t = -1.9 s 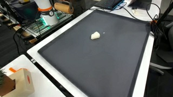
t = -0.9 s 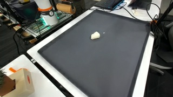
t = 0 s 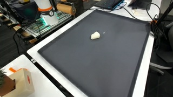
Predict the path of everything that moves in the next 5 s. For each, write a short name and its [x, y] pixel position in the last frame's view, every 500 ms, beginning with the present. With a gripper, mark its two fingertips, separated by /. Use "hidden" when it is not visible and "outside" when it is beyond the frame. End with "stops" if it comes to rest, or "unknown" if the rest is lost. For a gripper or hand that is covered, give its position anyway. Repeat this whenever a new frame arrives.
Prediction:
wooden roller with handle: [66, 7] [66, 7] [66, 7] [68, 8] [79, 22] [85, 34] [86, 40] [85, 42] [85, 43] stops
gripper: outside outside outside outside [71, 10]/[79, 7] [79, 24]/[87, 24] [82, 29]/[90, 30] [83, 30]/[90, 32] [85, 32]/[91, 33] stops

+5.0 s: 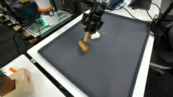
wooden roller with handle: [84, 44] [84, 44] [84, 42] [84, 39] [87, 33] [93, 25] [99, 19] [98, 18] [97, 17] [96, 19] [97, 20]
gripper: [85, 33]/[91, 34] [85, 33]/[90, 35] [85, 32]/[90, 34] [85, 30]/[90, 30] [87, 23]/[92, 23] [93, 15]/[97, 13] [98, 12]/[100, 7] [100, 10]/[100, 5] [98, 14]/[97, 8] [96, 18]/[96, 12] [96, 20]/[96, 14]

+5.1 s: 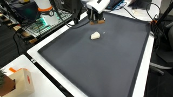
wooden roller with handle: [97, 20] [98, 22] [98, 22] [99, 22] [100, 21] [99, 19] [96, 14] [91, 10] [90, 6] [89, 4] [88, 11]
gripper: [96, 21]/[96, 15] [96, 23]/[96, 17] [96, 24]/[96, 18] [96, 25]/[97, 19] [96, 24]/[98, 18] [96, 18]/[99, 11] [93, 9]/[95, 3] outside outside outside outside

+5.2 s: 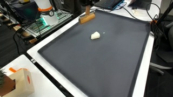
wooden roller with handle: [87, 16] [95, 28] [97, 33] [97, 35] [97, 35] [95, 34] [93, 33] [91, 31] [89, 29] [87, 27] [86, 28]
white dough lump: [95, 36] [95, 36] [95, 36] [95, 36] [95, 35] [94, 35] [93, 33] [91, 32] [89, 31] stops
gripper: [91, 8]/[87, 4] [99, 21]/[94, 18] [102, 26]/[97, 23] [101, 28]/[97, 25] [101, 28]/[96, 25] [99, 28]/[95, 24] [97, 27]/[93, 24] [96, 26]/[92, 23] [93, 23]/[89, 20] [90, 20]/[86, 17] [90, 22]/[86, 19]

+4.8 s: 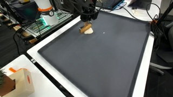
wooden roller with handle: [86, 27] [86, 28] [88, 29] [89, 30] [90, 31] [90, 31] [90, 31] [90, 31] [88, 30] [85, 28] [85, 29]
gripper: [90, 22]/[86, 18] [90, 23]/[86, 20] [92, 25]/[88, 22] [93, 25]/[89, 22] [95, 26]/[91, 23] [94, 26]/[90, 23] [92, 25]/[88, 22] [92, 25]/[88, 22] [91, 25]/[88, 22] [87, 24]/[84, 20] [87, 24]/[84, 21]

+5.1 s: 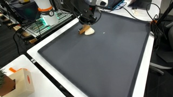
wooden roller with handle: [84, 29] [86, 24] [88, 18] [90, 16] [92, 21] [90, 27] [87, 31] [83, 35] [81, 37] [79, 37] [78, 37]
gripper: [87, 24]/[84, 21] [88, 20]/[85, 16] [89, 13]/[88, 8] [90, 11]/[90, 6] [91, 17]/[92, 12] [89, 22]/[92, 19] [86, 24]/[90, 22] [83, 28]/[88, 27] [81, 29]/[86, 29] [80, 30]/[85, 30] [79, 29]/[84, 29]

